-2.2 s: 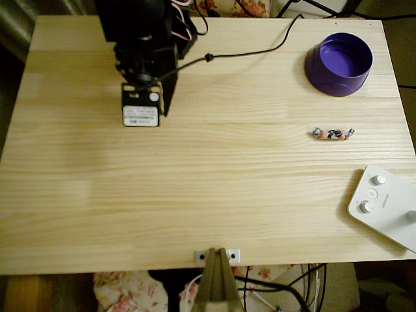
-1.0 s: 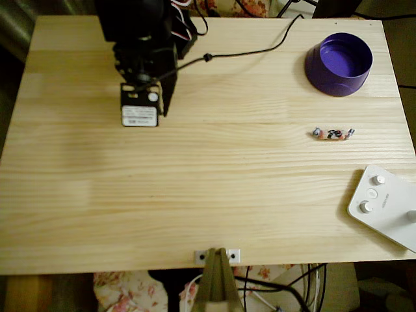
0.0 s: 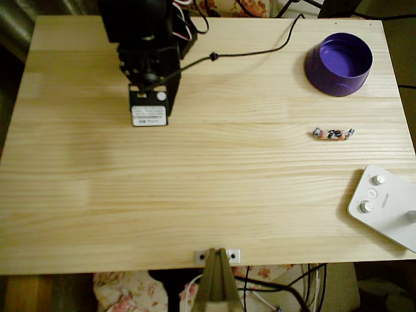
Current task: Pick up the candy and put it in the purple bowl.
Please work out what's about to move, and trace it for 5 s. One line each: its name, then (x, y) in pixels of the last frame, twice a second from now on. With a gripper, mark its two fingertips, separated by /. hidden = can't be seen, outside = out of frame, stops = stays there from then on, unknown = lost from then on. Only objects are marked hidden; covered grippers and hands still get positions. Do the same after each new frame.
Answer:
gripper: (168, 114)/(168, 114) (168, 114)/(168, 114) (168, 114)/(168, 114) (168, 114)/(168, 114) (168, 114)/(168, 114) (168, 114)/(168, 114) (166, 114)/(166, 114) (182, 108)/(182, 108) (231, 92)/(231, 92) (284, 85)/(284, 85) (319, 96)/(319, 96)

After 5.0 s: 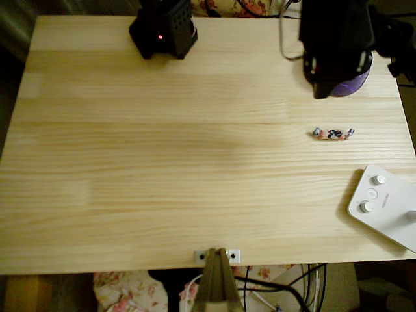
wrapped candy: (333, 134) (333, 134) (333, 134) (333, 134) (333, 134) (333, 134) (332, 134) (331, 135) (331, 133) (344, 123) (352, 92)
gripper: (319, 96)/(319, 96) (337, 109)/(337, 109) (336, 118)/(335, 129) (344, 110)/(342, 130) (338, 116)/(335, 136) (330, 126)/(326, 144) (328, 129)/(325, 144) (329, 130)/(327, 138) (324, 131)/(322, 139) (339, 119)/(336, 127) (345, 87)/(342, 96)

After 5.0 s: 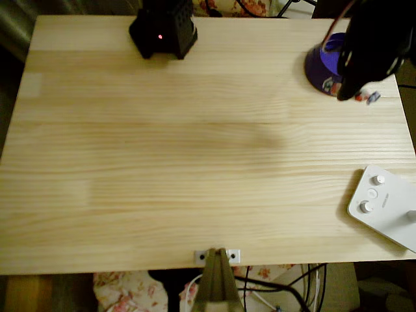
wrapped candy: (352, 92) (360, 44) (358, 5) hidden (354, 8) (361, 35) (357, 45) (344, 72) stops
gripper: (345, 87)/(342, 96) (352, 38)/(349, 48) outside outside (364, 0)/(364, 9) (359, 30)/(358, 39) (359, 34)/(358, 42) (358, 29)/(357, 42) (352, 37)/(352, 50) (350, 35)/(350, 41) (283, 73)/(281, 76)

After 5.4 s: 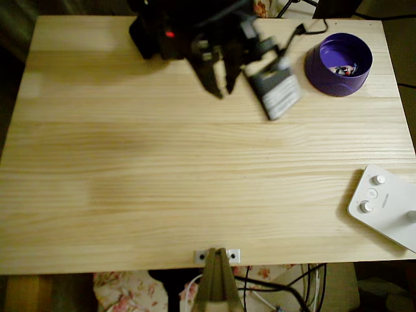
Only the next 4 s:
gripper: (226, 95)/(222, 98) (168, 115)/(168, 115) (145, 111)/(145, 111) (149, 109)/(149, 109) stops

